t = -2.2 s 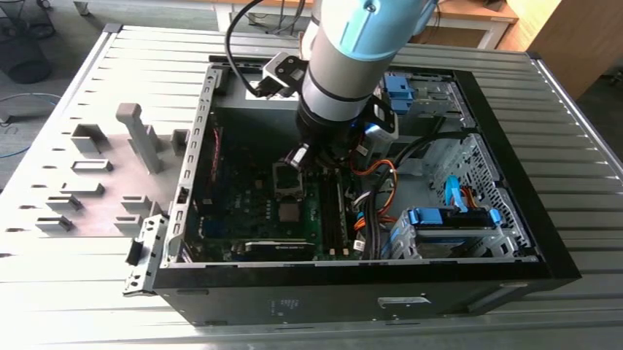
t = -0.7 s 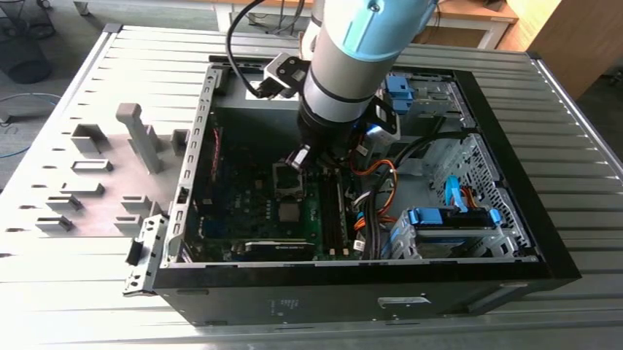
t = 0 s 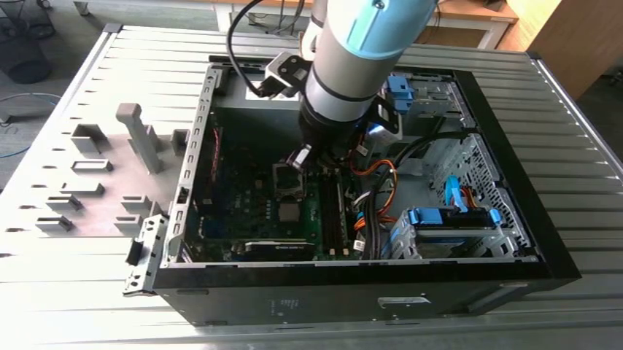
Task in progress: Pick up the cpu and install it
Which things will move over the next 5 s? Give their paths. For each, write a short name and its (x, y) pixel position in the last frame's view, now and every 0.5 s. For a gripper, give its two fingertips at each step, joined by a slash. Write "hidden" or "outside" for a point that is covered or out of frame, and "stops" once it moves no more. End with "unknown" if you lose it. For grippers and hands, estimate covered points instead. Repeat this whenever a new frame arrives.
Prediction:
gripper: (311, 163)/(311, 163) (312, 164)/(312, 164) (312, 165)/(312, 166) (313, 167)/(313, 167) (314, 169)/(313, 169) (314, 171)/(314, 171) (314, 173)/(314, 174) (315, 176)/(314, 176) (315, 179)/(315, 179) (315, 182)/(315, 182) (316, 185)/(315, 185)

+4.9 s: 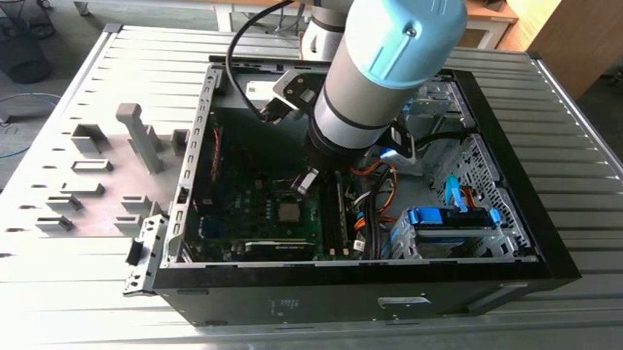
metal CPU socket cover: (288, 191) (288, 196) (289, 202) (289, 207) stops
gripper: (316, 184)/(315, 185) (316, 188)/(316, 188) (316, 191)/(316, 192) (316, 193)/(316, 193) (316, 193)/(316, 193) (316, 192)/(316, 192) (315, 190)/(315, 190) (309, 191)/(309, 192) (302, 193)/(302, 194) (302, 199)/(302, 199) (302, 200)/(302, 200)

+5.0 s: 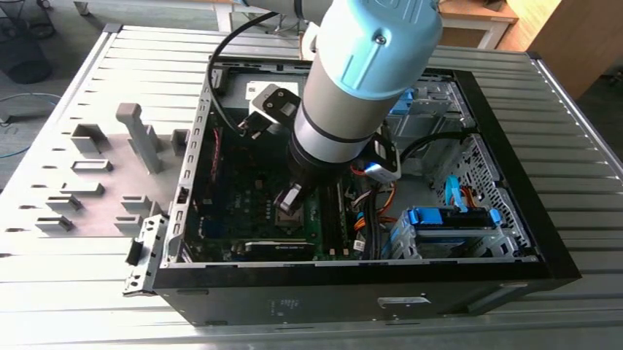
gripper: (302, 200)/(302, 200) (302, 200)/(302, 200) (302, 200)/(302, 200) (303, 200)/(303, 200) (305, 200)/(305, 200) (306, 199)/(305, 199) (306, 197)/(306, 197) (306, 195)/(306, 195) (306, 193)/(306, 193) (306, 189)/(306, 190) (307, 185)/(306, 185)

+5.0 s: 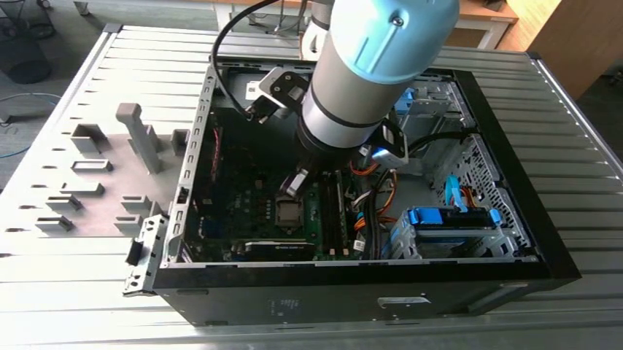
gripper: (307, 185)/(306, 185) (308, 182)/(308, 182) (311, 180)/(310, 180) (314, 177)/(314, 177) (318, 174)/(317, 174) (321, 172)/(321, 172) (326, 169)/(326, 170) (327, 167)/(327, 167) stops

